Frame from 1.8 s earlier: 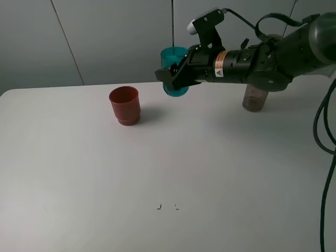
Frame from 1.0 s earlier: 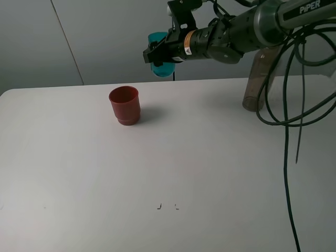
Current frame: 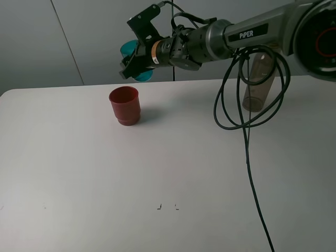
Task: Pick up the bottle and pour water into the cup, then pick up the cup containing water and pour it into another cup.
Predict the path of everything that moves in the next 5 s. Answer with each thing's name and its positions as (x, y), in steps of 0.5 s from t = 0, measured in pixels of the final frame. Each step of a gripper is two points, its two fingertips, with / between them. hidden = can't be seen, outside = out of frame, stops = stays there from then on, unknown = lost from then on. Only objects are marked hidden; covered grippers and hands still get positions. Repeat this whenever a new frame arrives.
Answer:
teal translucent cup: (137, 61) (138, 61) (140, 62) (141, 62) (140, 61) (140, 60) (140, 58) (140, 56) (139, 54) stops
black robot gripper: (121, 72)/(138, 54) (125, 75)/(137, 53) (131, 80)/(136, 51) (134, 81)/(134, 50) (136, 80)/(135, 47) (137, 80)/(136, 44) (138, 78)/(136, 41) (138, 76)/(134, 39) (139, 74)/(132, 37) (140, 73)/(131, 36) (142, 72)/(129, 36)

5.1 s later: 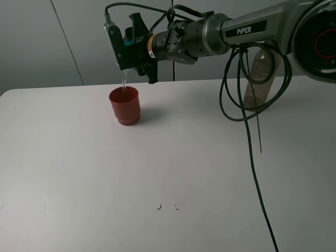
teal translucent cup: (139, 54) (137, 51) (135, 51) (135, 51) (135, 51) (135, 52) (133, 54) (133, 54) (132, 48) (134, 40) (149, 47)
black robot gripper: (142, 72)/(129, 36) (142, 70)/(127, 34) (141, 70)/(124, 34) (141, 70)/(124, 34) (141, 70)/(124, 34) (143, 69)/(122, 36) (144, 68)/(119, 38) (144, 68)/(118, 38) (132, 67)/(127, 30) (123, 57)/(133, 28) (133, 59)/(151, 38)

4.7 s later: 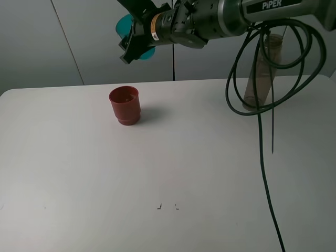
teal translucent cup: (135, 37) (159, 55) (184, 74) (214, 98) (228, 106) (228, 119) (226, 125) stops
black robot gripper: (121, 52)/(136, 27) (142, 65)/(163, 47) (164, 78)/(189, 67) (193, 97)/(220, 90) (209, 107)/(235, 98) (208, 122)/(234, 110) (206, 127)/(233, 117) (212, 130)/(235, 120) (223, 136)/(240, 126) (233, 141)/(245, 133) outside

